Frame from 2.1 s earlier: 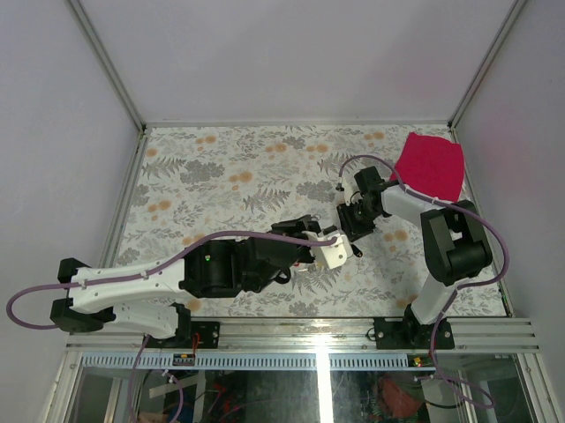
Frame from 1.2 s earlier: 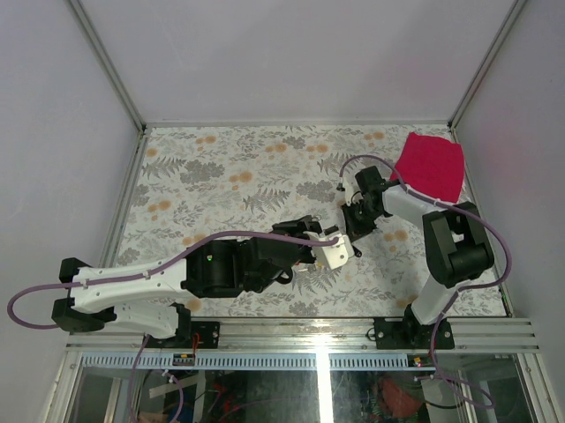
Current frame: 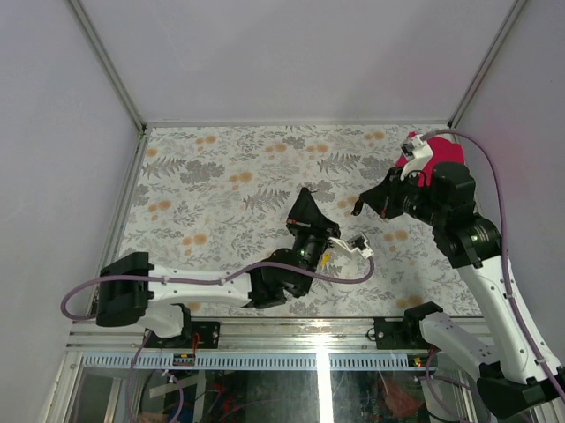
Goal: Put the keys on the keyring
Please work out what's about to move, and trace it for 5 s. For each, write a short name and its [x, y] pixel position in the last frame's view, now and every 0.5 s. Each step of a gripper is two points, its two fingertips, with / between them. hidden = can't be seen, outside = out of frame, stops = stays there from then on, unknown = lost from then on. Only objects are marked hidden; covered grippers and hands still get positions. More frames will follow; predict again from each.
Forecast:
black-headed key: [358, 207] [352, 190] [334, 200] [322, 199] [318, 198] hidden hidden hidden [318, 197] stops
robot's right gripper: [362, 195]/[362, 195] [355, 180]/[355, 180] [329, 193]/[329, 193] [323, 190]/[323, 190] [317, 194]/[317, 194] [316, 190]/[316, 190] [316, 189]/[316, 189] [316, 185]/[316, 185] [315, 184]/[315, 184] [318, 183]/[318, 183] [322, 183]/[322, 183]

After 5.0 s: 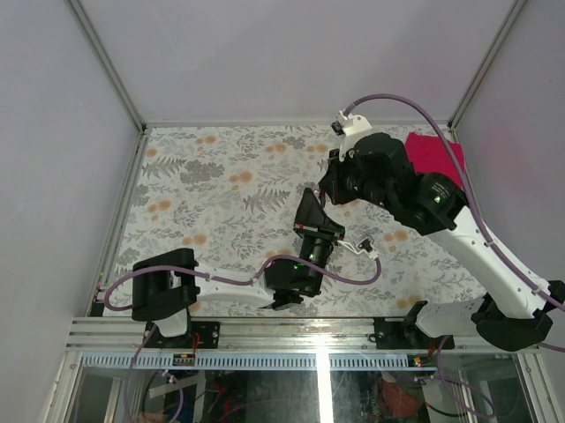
large metal keyring with keys: [313, 205] [313, 205] hidden [302, 200] [305, 212] [310, 230] [284, 228] [299, 239] stops
black-headed key: [322, 197] [322, 194] hidden hidden [310, 200] [316, 217] [300, 220] [299, 227] [300, 233] stops
robot's left gripper: [308, 189]/[308, 189] [308, 188]/[309, 189] [309, 188]/[309, 189] [299, 184]/[300, 185] [295, 185]/[298, 186] [314, 208]/[315, 210] [300, 212]/[302, 214] [298, 216]/[300, 219] [301, 222]/[303, 224] stops
robot's right gripper: [322, 183]/[322, 183] [325, 184]/[325, 184] [325, 190]/[329, 188] [339, 193]/[351, 186] [345, 203]/[361, 188] [333, 212]/[346, 191] [323, 220]/[332, 198] [319, 231]/[324, 207] [303, 236]/[303, 215] [301, 229]/[301, 229] [302, 229]/[302, 229]

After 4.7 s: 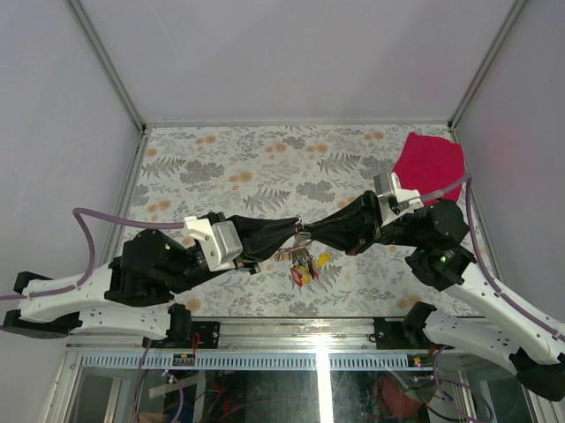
large metal keyring with keys: [297, 245] [299, 239] [302, 235] [308, 237] [312, 246] [317, 250] [310, 237] [303, 224] stops
black-headed key: [301, 237] [295, 233] [294, 238] [297, 248] [300, 259] [303, 262] [295, 251] [288, 239] [285, 236] [288, 239] [288, 240]
robot's left gripper: [303, 224]/[304, 227] [294, 224]/[296, 227] [267, 212]/[273, 227] [285, 212]/[294, 230] [306, 222]/[314, 242] [317, 235]/[318, 240] [308, 217]/[308, 219] [293, 199]/[293, 201] [296, 206]/[297, 207] stops
robot's right gripper: [301, 229]/[301, 229] [303, 227]/[303, 227] [310, 223]/[310, 223] [317, 221]/[317, 221] [321, 231]/[321, 231] [321, 236]/[321, 236] [325, 232]/[327, 215] [322, 224]/[329, 207] [312, 226]/[317, 212] [309, 223]/[312, 213] [316, 215]/[317, 211]

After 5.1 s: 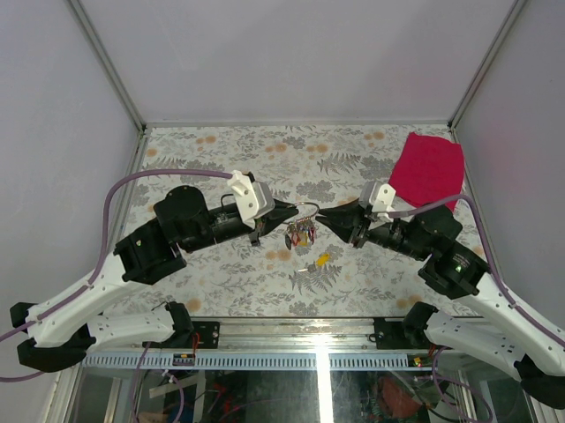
black-headed key: [288, 240] [288, 238] [288, 236] [290, 236] [290, 237] [290, 236] [290, 237] [292, 237] [294, 238] [293, 239] [298, 233]
robot's left gripper: [298, 208]/[299, 210] [300, 208]/[300, 210] [300, 207]/[301, 209] [301, 208]/[302, 209] [302, 208]/[303, 210] [302, 209]/[303, 210] [302, 209]/[303, 210] [302, 208]/[303, 209] [306, 208]/[306, 209] [310, 214]/[310, 216] [304, 205]/[308, 216]
robot's right gripper: [316, 215]/[318, 211] [311, 227]/[315, 216] [314, 221]/[317, 215] [317, 220]/[320, 213] [314, 217]/[320, 205] [316, 212]/[319, 206] [321, 211]/[329, 197] [324, 214]/[332, 199] [325, 218]/[335, 198] [310, 210]/[316, 197] [314, 205]/[314, 205]

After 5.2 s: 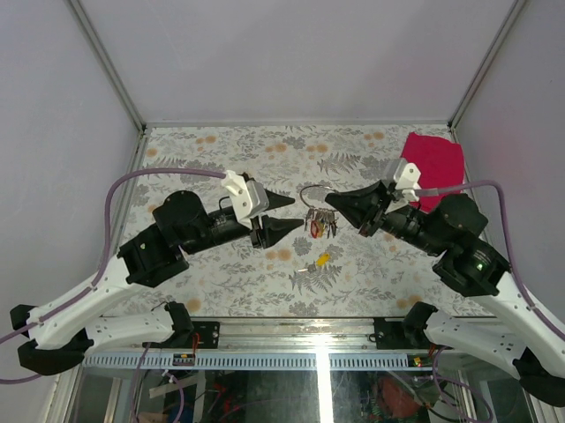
large metal keyring with keys: [319, 206] [330, 203] [331, 203] [330, 204] [330, 204] [333, 207] [324, 215] [315, 223] [312, 223] [306, 222] [301, 225]
black-headed key: [306, 222] [314, 219] [314, 219] [313, 218] [311, 213] [298, 199] [296, 181] hidden hidden [306, 187] hidden
robot's left gripper: [298, 203]/[305, 221] [305, 214]/[312, 232] [313, 211]/[320, 229] [319, 216]/[321, 222] [316, 215]/[317, 216] [299, 200]/[300, 201] [295, 177]/[296, 177] [310, 191]/[310, 192] [310, 189]/[310, 190] [310, 184]/[311, 185] [326, 185]/[326, 186]
robot's right gripper: [327, 195]/[327, 195] [338, 191]/[338, 191] [337, 192]/[337, 192] [337, 193]/[337, 193] [337, 193]/[337, 193] [340, 196]/[340, 196] [328, 204]/[328, 204] [314, 212]/[314, 212] [313, 212]/[313, 212] [310, 212]/[310, 212] [305, 214]/[305, 214]

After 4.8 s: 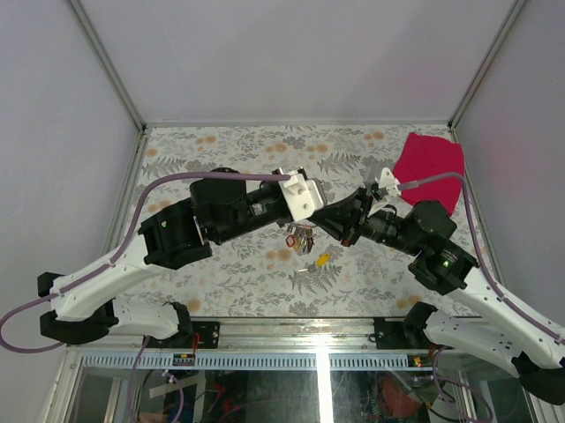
large metal keyring with keys: [301, 224] [300, 228] [311, 226] [315, 229] [314, 233] [311, 234] [309, 227] [308, 228] [319, 225] [334, 226] [341, 226]
black-headed key: hidden hidden [335, 214] [336, 216] [334, 218] [327, 220] [320, 226] hidden hidden hidden hidden
robot's left gripper: [322, 185]/[322, 186] [324, 176]/[329, 190] [282, 170]/[293, 191] [302, 202]/[309, 223] [315, 214]/[318, 224] [316, 218]/[317, 219] [312, 209]/[313, 211] [317, 216]/[318, 217] [310, 206]/[315, 220] [297, 202]/[306, 222] [296, 202]/[311, 228]
robot's right gripper: [306, 213]/[306, 213] [305, 218]/[305, 218] [315, 219]/[315, 219] [321, 219]/[321, 219] [318, 222]/[318, 222] [324, 229]/[326, 219] [339, 231]/[347, 209] [313, 221]/[317, 206] [322, 215]/[322, 215] [347, 218]/[347, 218] [349, 215]/[349, 215]

